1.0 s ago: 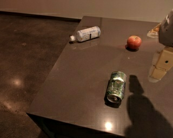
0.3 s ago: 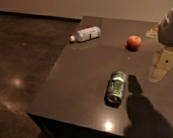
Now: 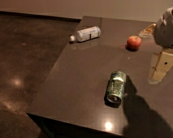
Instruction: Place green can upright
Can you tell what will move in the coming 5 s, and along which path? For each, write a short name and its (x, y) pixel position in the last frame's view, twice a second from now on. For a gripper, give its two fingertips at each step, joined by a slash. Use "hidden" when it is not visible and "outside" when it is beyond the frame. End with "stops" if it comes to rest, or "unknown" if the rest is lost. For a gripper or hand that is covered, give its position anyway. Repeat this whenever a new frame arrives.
green can: (116, 87) (116, 87) (116, 87) (116, 87) (116, 87) (116, 87) (116, 87) (115, 86) (114, 81) (116, 71) (119, 67)
robot gripper: (139, 36)/(151, 82) (121, 45)/(148, 91) (108, 56)/(145, 97) (99, 66)/(142, 102) (98, 73)/(138, 102) (96, 79)/(134, 103) (99, 84)/(128, 101) (103, 86)/(122, 98) (104, 80)/(120, 94) (105, 67)/(117, 83) (110, 59)/(117, 77)

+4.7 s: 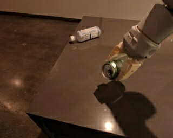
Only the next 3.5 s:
green can: (117, 68) (120, 67) (121, 66) (119, 66) (117, 66) (117, 67) (116, 68) (116, 68)
robot gripper: (106, 62)/(117, 80) (112, 58)/(117, 75) (115, 55)/(116, 72) (117, 55)/(115, 71) (118, 55)/(113, 70) (118, 56)/(113, 70) (118, 57)/(112, 71) (118, 58)/(112, 72)

